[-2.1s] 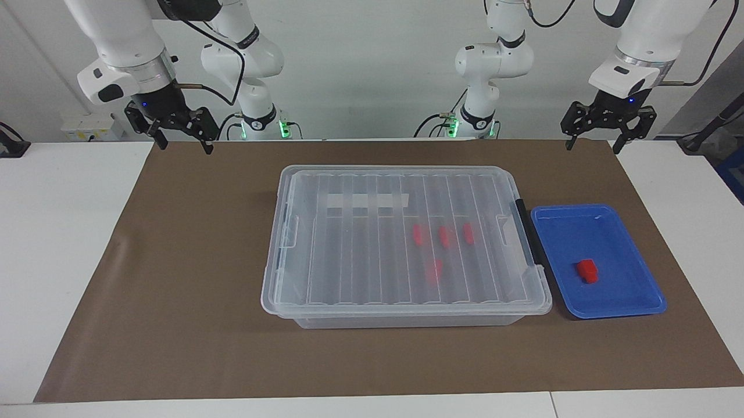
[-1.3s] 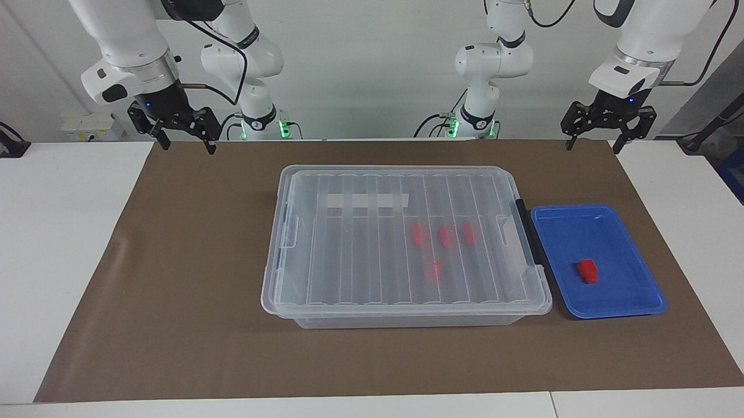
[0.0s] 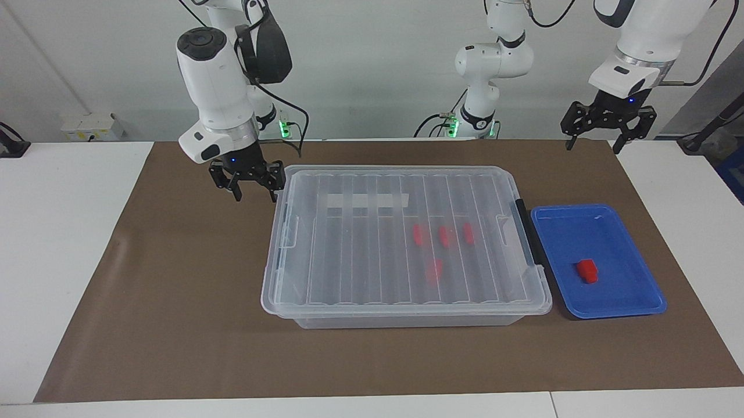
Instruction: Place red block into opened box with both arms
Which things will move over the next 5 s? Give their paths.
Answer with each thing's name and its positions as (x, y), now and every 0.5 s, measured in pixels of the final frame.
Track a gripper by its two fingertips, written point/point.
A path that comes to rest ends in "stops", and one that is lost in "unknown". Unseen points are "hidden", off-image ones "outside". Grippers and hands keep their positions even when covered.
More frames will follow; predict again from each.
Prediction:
clear plastic lid: (401, 237) (401, 237) (401, 237) (393, 237) (378, 237) (353, 236) (327, 235) (308, 235) (303, 235) stops
robot's left gripper: (572, 147)/(616, 150) (572, 147)/(616, 150) (572, 147)/(616, 150) (572, 147)/(616, 150) (572, 147)/(616, 150) (572, 147)/(616, 149) (586, 146)/(629, 146) (597, 152)/(639, 150) (599, 200)/(638, 197) (587, 229)/(622, 226) (582, 252)/(615, 248)
robot's right gripper: (240, 199)/(274, 200) (255, 216)/(284, 217) (254, 219)/(283, 220) (247, 220)/(278, 220) (222, 224)/(259, 222) (196, 226)/(235, 221) (175, 225)/(214, 217) (157, 226)/(196, 214) (154, 226)/(193, 213) (149, 225)/(187, 213) (149, 220)/(188, 209)

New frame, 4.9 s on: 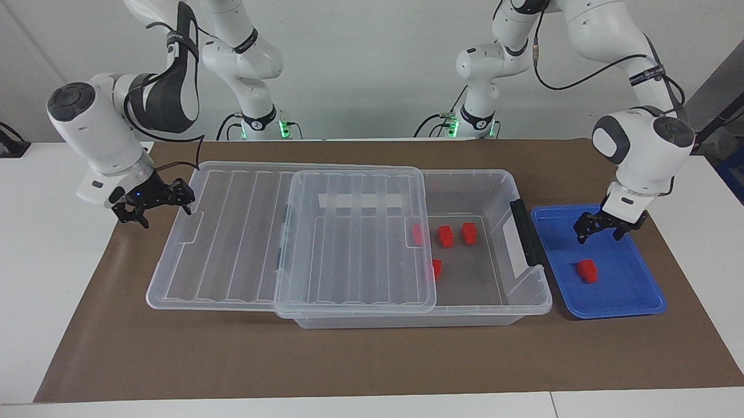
red block: (587, 271) (587, 271) (588, 271) (590, 272) (591, 271) (599, 259) (594, 234) (536, 236) (510, 245) (489, 256) (473, 269)
robot's left gripper: (585, 241)/(618, 238) (583, 265)/(615, 261) (578, 274)/(610, 270) (580, 276)/(604, 274) (585, 277)/(597, 276) (598, 262)/(610, 260) (597, 230)/(609, 228) (514, 232)/(525, 227) (490, 243)/(501, 239) (483, 261)/(494, 256) (468, 275)/(478, 271)
robot's right gripper: (148, 224)/(187, 212) (161, 197)/(202, 191) (184, 179)/(225, 180) (174, 151)/(216, 153) (174, 150)/(216, 153) (173, 149)/(216, 152) (169, 148)/(212, 152) stops

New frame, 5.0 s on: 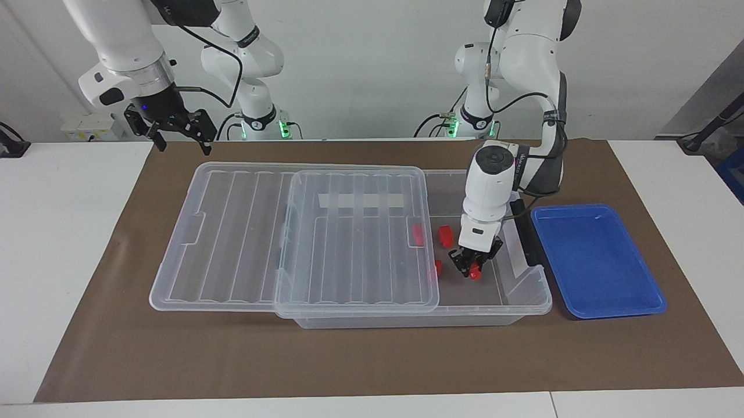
robot's left gripper: (468, 275)/(478, 271) (465, 280)/(476, 276) (470, 286)/(480, 282) (471, 287)/(482, 283) (469, 287)/(485, 282) (466, 287)/(491, 278) (474, 282)/(499, 271) (480, 268)/(505, 254) (503, 237)/(533, 221) (566, 194)/(606, 184) (590, 142)/(634, 137)
robot's right gripper: (165, 148)/(206, 152) (165, 148)/(207, 152) (165, 148)/(207, 152) (165, 148)/(207, 152) (165, 148)/(207, 152) (166, 148)/(207, 152) (170, 159)/(198, 162) (172, 184)/(172, 184) (161, 209)/(161, 209) (162, 232)/(162, 232) (164, 238)/(164, 238)

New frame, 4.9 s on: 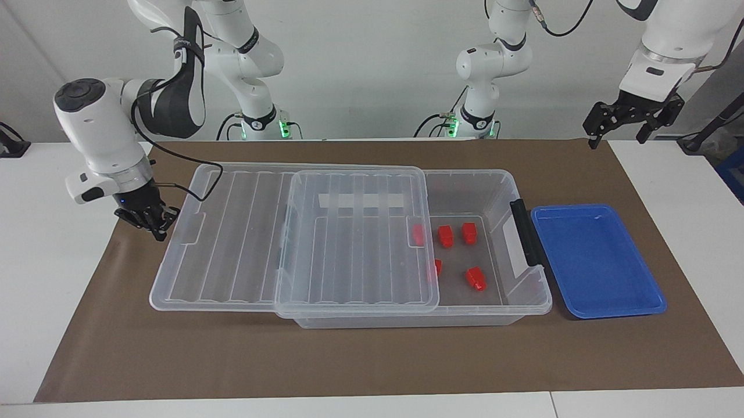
clear plastic lid: (300, 235) (311, 235) (337, 235) (368, 235) (386, 235) (397, 235) stops
robot's left gripper: (596, 145)/(640, 140) (577, 150)/(619, 146) (569, 138)/(611, 134) stops
robot's right gripper: (161, 237)/(162, 238) (176, 239)/(176, 239) (203, 239)/(203, 239) (236, 236)/(237, 236) (258, 231)/(258, 231) (268, 228)/(269, 228) (270, 228)/(270, 228) (270, 227)/(270, 227) (269, 223)/(269, 223) (231, 201)/(242, 200) (167, 175)/(207, 176)

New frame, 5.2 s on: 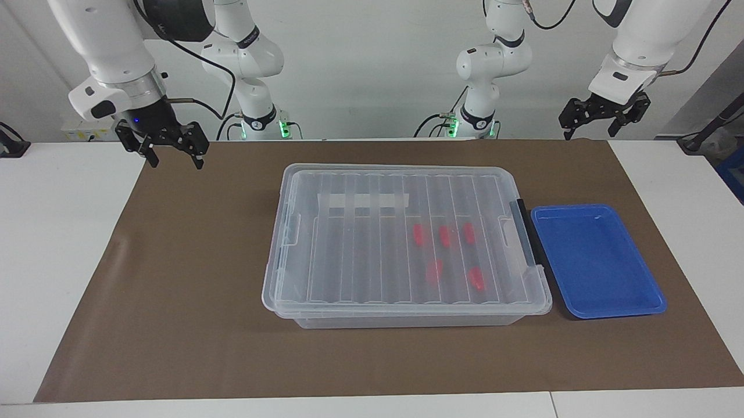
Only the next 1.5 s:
robot's left gripper: (570, 136)/(612, 133) (565, 136)/(606, 134) (555, 136)/(595, 136) (552, 136)/(591, 136)
robot's right gripper: (156, 163)/(198, 165) (147, 150)/(190, 154) stops

